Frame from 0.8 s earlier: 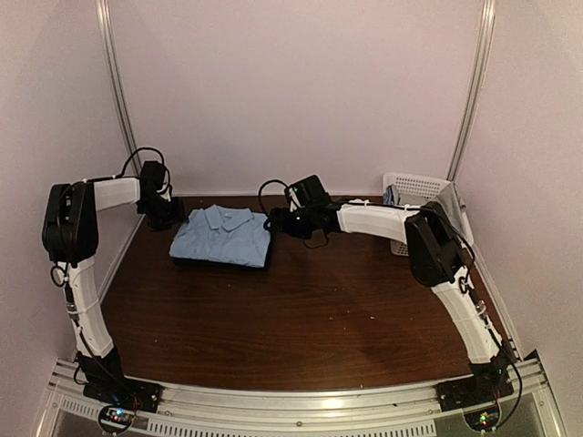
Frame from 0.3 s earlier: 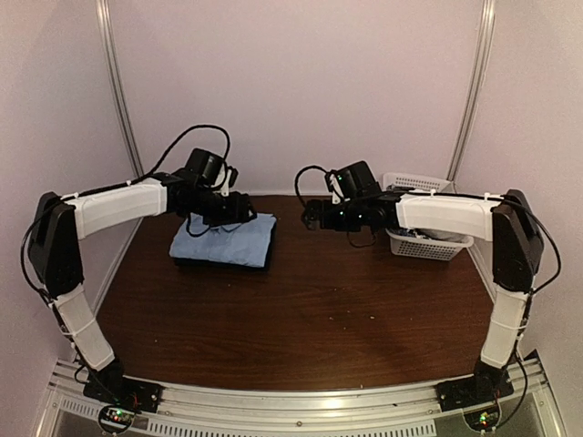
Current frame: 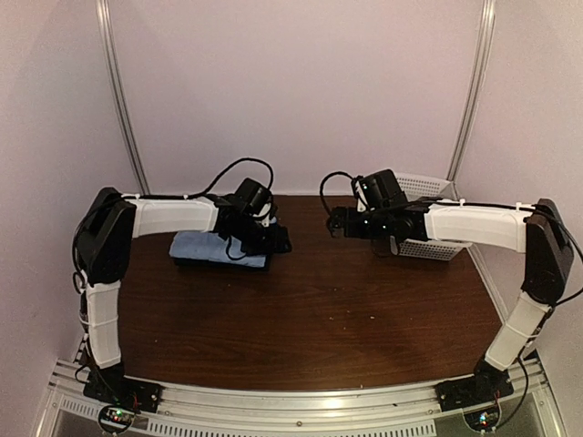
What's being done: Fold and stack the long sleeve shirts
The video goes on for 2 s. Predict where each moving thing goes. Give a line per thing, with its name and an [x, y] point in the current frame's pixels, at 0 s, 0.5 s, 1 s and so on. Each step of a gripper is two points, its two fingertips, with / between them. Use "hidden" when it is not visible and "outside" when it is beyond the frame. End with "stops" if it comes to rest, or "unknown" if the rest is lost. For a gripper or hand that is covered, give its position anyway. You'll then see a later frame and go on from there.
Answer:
folded light blue shirt: [225, 238] [212, 235] [187, 224] [169, 217] [169, 217]
folded black shirt: [224, 246] [214, 242] [188, 231] [169, 224] [169, 224]
robot's left gripper: [268, 252]/[290, 249] [257, 249]/[277, 246] [206, 222]/[224, 218] [220, 201]/[248, 199] [208, 204]/[238, 205]
robot's right gripper: [327, 224]/[360, 226] [336, 230]/[368, 232] [349, 223]/[382, 226] [364, 209]/[398, 212] [396, 193]/[430, 199]

